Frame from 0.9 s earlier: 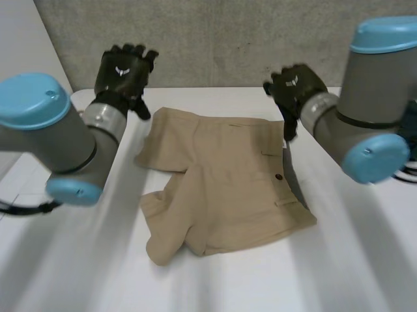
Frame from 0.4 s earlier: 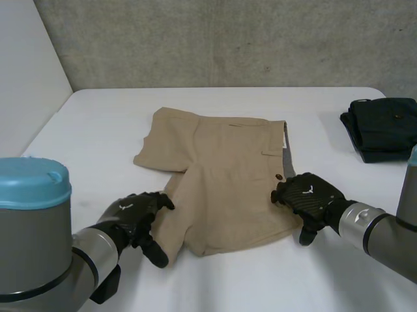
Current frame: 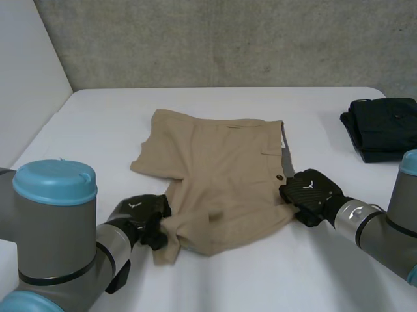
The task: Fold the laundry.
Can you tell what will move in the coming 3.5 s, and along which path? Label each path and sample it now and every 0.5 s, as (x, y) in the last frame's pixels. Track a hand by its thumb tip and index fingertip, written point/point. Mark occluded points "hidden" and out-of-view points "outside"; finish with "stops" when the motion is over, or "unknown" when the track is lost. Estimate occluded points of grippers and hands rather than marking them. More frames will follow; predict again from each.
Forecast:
khaki shorts: (218, 183) (227, 198) (226, 198) (228, 193) (229, 187) (233, 181) (239, 174) (245, 167)
left robot hand: (163, 241)/(169, 216) (143, 259)/(165, 219) (142, 257)/(154, 214) (145, 247)/(156, 212) (149, 237)/(157, 210) (156, 210)/(164, 182) (165, 172)/(177, 138) (175, 135)/(189, 94)
right robot hand: (297, 216)/(283, 198) (337, 223)/(314, 204) (325, 220)/(312, 201) (326, 220)/(312, 202) (327, 220)/(313, 202) (325, 203)/(311, 183) (320, 176)/(307, 151) (315, 148)/(304, 118)

